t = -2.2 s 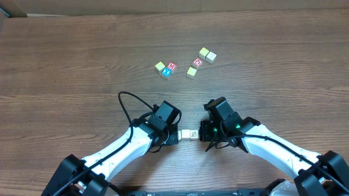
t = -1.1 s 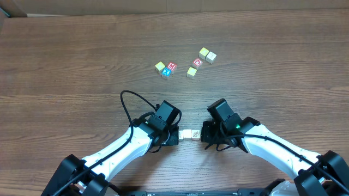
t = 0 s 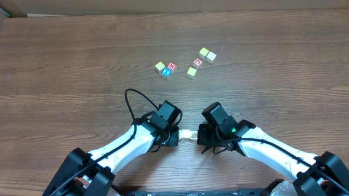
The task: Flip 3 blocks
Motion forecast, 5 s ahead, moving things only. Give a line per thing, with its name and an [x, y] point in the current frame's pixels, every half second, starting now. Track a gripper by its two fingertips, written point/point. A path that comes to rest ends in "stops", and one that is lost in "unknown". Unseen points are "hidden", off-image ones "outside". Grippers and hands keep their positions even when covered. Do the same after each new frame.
white block with leaf drawing: [194, 136] [194, 136] [194, 137] [194, 138] [193, 139] [192, 141] [191, 142] stops
robot's left gripper: [171, 138]/[171, 138] [171, 137]/[171, 137] [171, 135]/[171, 135] [171, 134]/[171, 134] [171, 133]/[172, 133] [171, 132]/[171, 132] [171, 131]/[171, 131] [172, 130]/[172, 130] stops
robot's right gripper: [200, 138]/[200, 138] [199, 140]/[199, 140] [199, 143]/[199, 143] [199, 143]/[199, 143] [199, 143]/[199, 143] [196, 147]/[196, 147] [196, 147]/[196, 147] [193, 150]/[193, 150] stops

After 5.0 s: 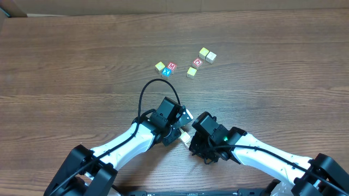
white block with leaf drawing: [190, 144] [188, 146] [188, 146] [188, 147] [188, 147] [186, 148] [186, 149] [185, 149] [185, 150] stops
robot's right gripper: [193, 150]/[193, 150] [191, 152]/[191, 152] [190, 153]/[190, 153] [190, 154]/[190, 154] [190, 154]/[190, 154] [188, 155]/[188, 155] [188, 155]/[188, 155] [188, 156]/[188, 156] [187, 157]/[187, 157] [187, 157]/[187, 157] [184, 158]/[184, 158]

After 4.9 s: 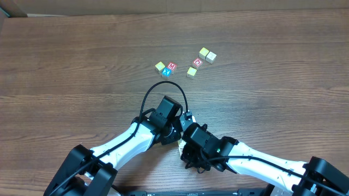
robot's left gripper: [177, 128]/[177, 128] [177, 128]/[177, 128] [178, 128]/[178, 128] [178, 128]/[178, 128] [180, 128]/[180, 128] [180, 127]/[180, 127] [179, 126]/[179, 126] [180, 125]/[180, 125] [180, 124]/[180, 124] [177, 118]/[178, 118] [174, 115]/[175, 115]

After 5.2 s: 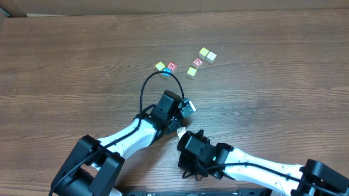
robot's left gripper: [175, 114]/[175, 114] [166, 97]/[166, 97] [153, 109]/[153, 109] [151, 119]/[151, 119] [152, 121]/[153, 121] stops
robot's right gripper: [184, 163]/[184, 163] [192, 167]/[192, 167] [196, 154]/[196, 154] [194, 146]/[194, 146] [191, 143]/[191, 143] [192, 139]/[192, 139] stops

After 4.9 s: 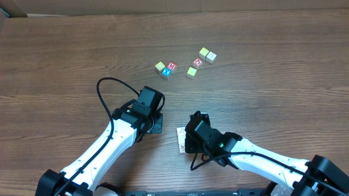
robot's left gripper: [152, 123]/[152, 123] [152, 122]/[152, 122] [149, 106]/[149, 106] [119, 127]/[119, 127] [89, 159]/[109, 160] [81, 158]/[116, 160] stops
robot's right gripper: [189, 140]/[189, 140] [192, 140]/[192, 140] [212, 131]/[215, 131] [220, 118]/[235, 119] [214, 109]/[247, 113] [214, 109]/[247, 113] [214, 109]/[247, 113] [207, 88]/[240, 91] [252, 81]/[285, 80] [260, 109]/[287, 109] [258, 108]/[283, 110]

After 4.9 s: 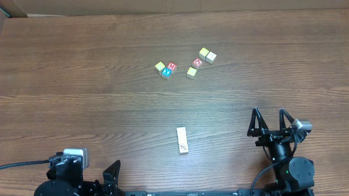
robot's left gripper: [81, 158]/[116, 160] [81, 158]/[116, 160] [81, 158]/[116, 160] [81, 158]/[116, 160] [81, 158]/[116, 160] [80, 155]/[116, 157] [89, 112]/[121, 112] [100, 109]/[130, 112] [98, 115]/[127, 115] stops
robot's right gripper: [255, 109]/[280, 110] [271, 106]/[294, 113] [266, 107]/[294, 111] stops

